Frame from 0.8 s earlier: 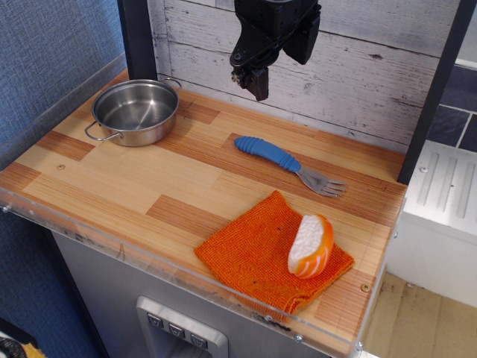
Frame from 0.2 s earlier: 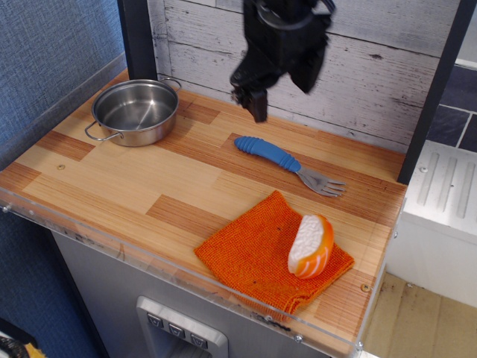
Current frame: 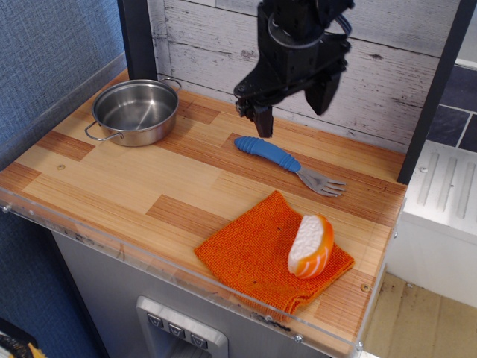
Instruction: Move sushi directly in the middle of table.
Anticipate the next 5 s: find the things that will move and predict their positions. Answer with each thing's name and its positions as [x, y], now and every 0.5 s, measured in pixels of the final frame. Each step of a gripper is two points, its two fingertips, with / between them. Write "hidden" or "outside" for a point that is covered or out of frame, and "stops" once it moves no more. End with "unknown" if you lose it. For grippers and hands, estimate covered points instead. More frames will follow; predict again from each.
salmon sushi toy: [311, 247] [311, 247] [311, 247] [312, 248] [313, 246] [315, 233] [274, 182] [221, 158] [198, 169] [192, 176] [192, 176]
black robot gripper: [265, 137]/[320, 114] [262, 178]/[328, 176] [279, 211]/[346, 219] [288, 239]/[347, 251] [291, 251]/[340, 264] [292, 238]/[340, 251] [251, 189]/[301, 197] [198, 165]/[246, 170] [177, 177]/[220, 179] [172, 174]/[216, 175] [172, 156]/[223, 158]

